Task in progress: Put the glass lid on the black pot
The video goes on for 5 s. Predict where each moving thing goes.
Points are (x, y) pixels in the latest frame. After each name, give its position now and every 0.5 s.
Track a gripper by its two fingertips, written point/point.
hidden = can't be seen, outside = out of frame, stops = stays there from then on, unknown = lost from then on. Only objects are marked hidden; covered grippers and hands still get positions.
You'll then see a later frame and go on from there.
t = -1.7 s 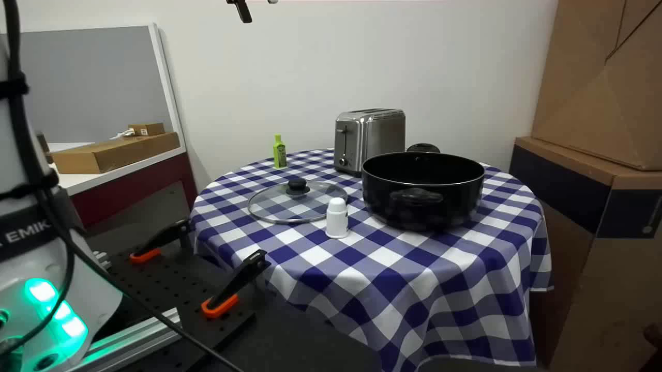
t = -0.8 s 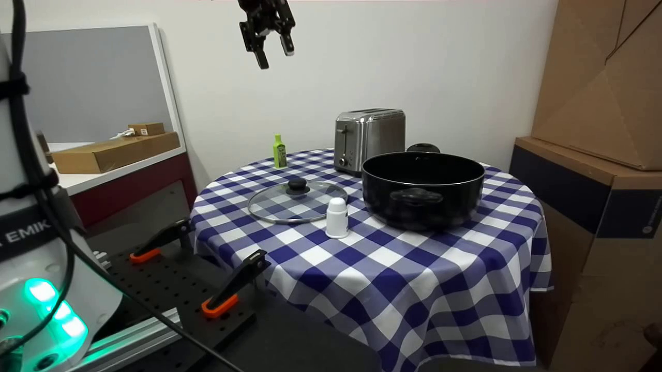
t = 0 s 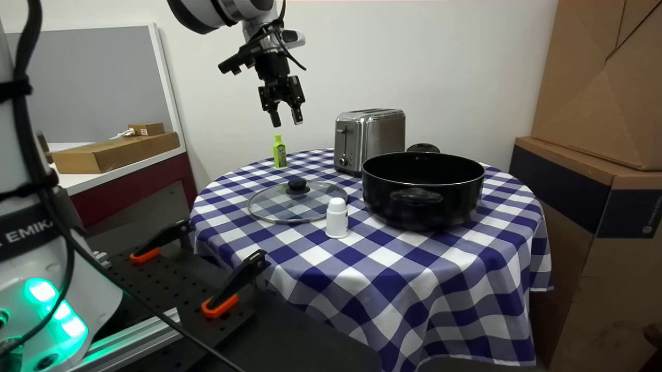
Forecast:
glass lid with black knob: (298, 200) (298, 200) (298, 200) (298, 200) (298, 201) (299, 201) (300, 201) (300, 193) (296, 173) (327, 143) (358, 114)
gripper: (299, 124)/(279, 127) (301, 156)/(282, 156) (304, 174)/(285, 173) (304, 185)/(285, 184) (308, 187)/(289, 186) (309, 186)/(290, 185) (305, 188)/(295, 187) (306, 185)/(295, 183) (303, 161)/(292, 160) (298, 112)/(286, 114) (320, 83)/(307, 87)

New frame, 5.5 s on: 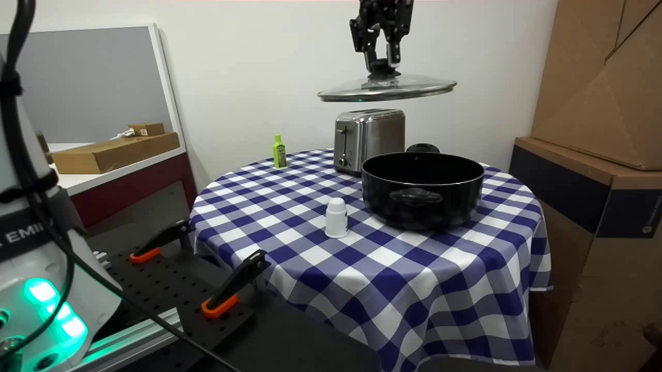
glass lid with black knob: (387, 87) (407, 105) (419, 124) (416, 145) (414, 158) (416, 162) (421, 164) (426, 166) (429, 166) stops
gripper: (395, 68)/(376, 74) (425, 88)/(405, 93) (430, 109)/(411, 113) (424, 130)/(406, 133) (421, 145)/(403, 147) (423, 146)/(405, 147) (427, 148)/(409, 148) (436, 152)/(418, 152) stops

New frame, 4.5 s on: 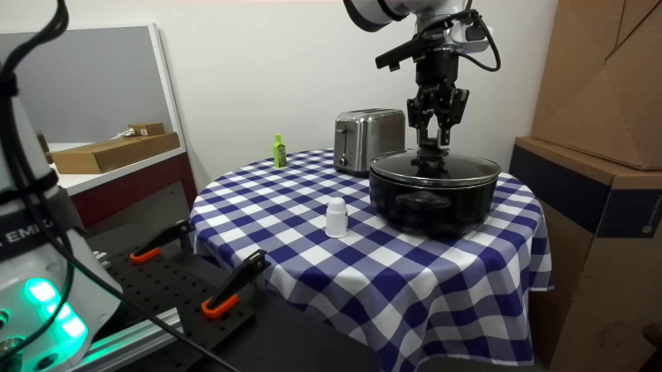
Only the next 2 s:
gripper: (443, 149)/(425, 149) (440, 150)/(423, 150) (441, 146)/(413, 146) (443, 120)/(410, 124) (385, 66)/(358, 77)

